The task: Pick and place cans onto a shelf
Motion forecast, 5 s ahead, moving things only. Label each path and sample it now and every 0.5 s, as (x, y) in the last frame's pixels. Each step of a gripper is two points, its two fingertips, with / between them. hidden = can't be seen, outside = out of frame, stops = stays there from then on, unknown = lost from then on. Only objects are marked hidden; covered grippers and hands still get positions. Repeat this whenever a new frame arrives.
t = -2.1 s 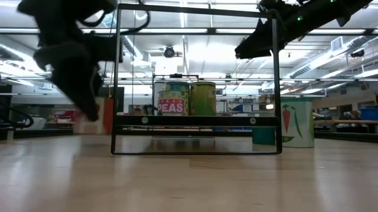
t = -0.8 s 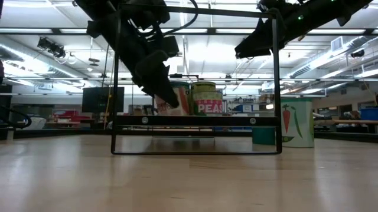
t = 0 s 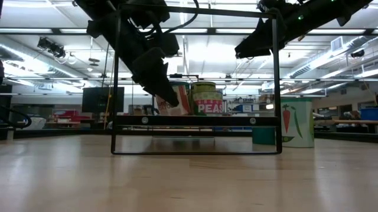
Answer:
robot's left gripper: (174, 105)/(177, 104) (167, 106)/(170, 106) (154, 98)/(152, 98) (130, 83)/(130, 82) (126, 84)/(125, 84) (148, 91)/(144, 87) (160, 100)/(157, 97) (167, 105)/(165, 102) (169, 107)/(169, 105) (169, 103)/(167, 101) (159, 104)/(158, 101)
robot's right gripper: (235, 51)/(239, 57) (235, 51)/(239, 57) (234, 52)/(235, 58) (232, 53)/(232, 59) (226, 56)/(219, 62) (211, 78)/(209, 81) (210, 86)/(208, 90) (208, 70)/(205, 74) (215, 89)/(213, 92) (219, 89)/(218, 92) (251, 107)/(250, 108)

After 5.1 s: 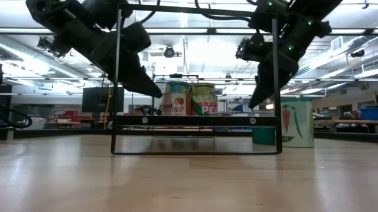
short teal tuna can: (266, 135) (266, 135) (266, 135) (266, 135) (267, 135) (259, 131) (239, 122) (219, 114) (210, 110) stops
large white mixed vegetables can: (294, 122) (294, 122) (301, 122) (311, 122) (314, 122) (318, 122) stops
robot's left gripper: (160, 97)/(159, 94) (151, 88)/(149, 85) (146, 93)/(144, 90) (145, 94)/(143, 91) (142, 97)/(139, 94) stops
robot's right gripper: (250, 107)/(250, 108) (259, 94)/(257, 98) (258, 116)/(257, 114) (263, 129)/(262, 127) (268, 136)/(267, 132) (270, 135)/(268, 132) (234, 85)/(231, 90) (218, 101)/(217, 105) (223, 95)/(222, 100) (222, 100)/(225, 100) (236, 95)/(235, 95)

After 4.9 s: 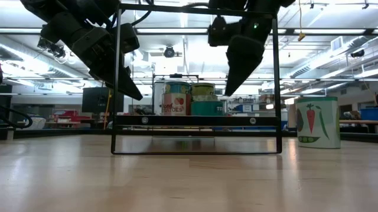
large white mixed vegetables can: (318, 122) (318, 122) (316, 120) (311, 112) (301, 104) (271, 90) (242, 77) (223, 70) (221, 73) (218, 77) (218, 79)
robot's right gripper: (227, 96)/(229, 95) (270, 88)/(267, 92) (301, 112)/(299, 110) (322, 117)/(316, 115) (300, 94)/(298, 97) (239, 55)/(240, 70) (227, 53)/(232, 72) (219, 58)/(235, 76) (213, 55)/(235, 74) (211, 66)/(233, 83) (211, 67)/(232, 84)

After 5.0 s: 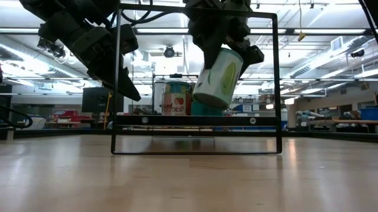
large white mixed vegetables can: (218, 79) (223, 92) stops
robot's left gripper: (139, 99)/(138, 95) (139, 99)/(138, 95) (141, 96)/(138, 93) (137, 65)/(134, 60) (140, 38)/(137, 31) (140, 23)/(135, 15) (129, 32)/(124, 23) (107, 30)/(103, 24) (99, 26)/(98, 24) (95, 26)/(95, 25) (95, 16)/(95, 16)
robot's right gripper: (211, 67)/(232, 84) (209, 66)/(233, 85) (209, 49)/(231, 73) (215, 37)/(227, 55) (218, 7)/(227, 27) (232, 6)/(239, 25) (236, 15)/(239, 35) (251, 13)/(249, 35) (259, 28)/(257, 45) (274, 38)/(271, 50) (276, 53)/(276, 53)

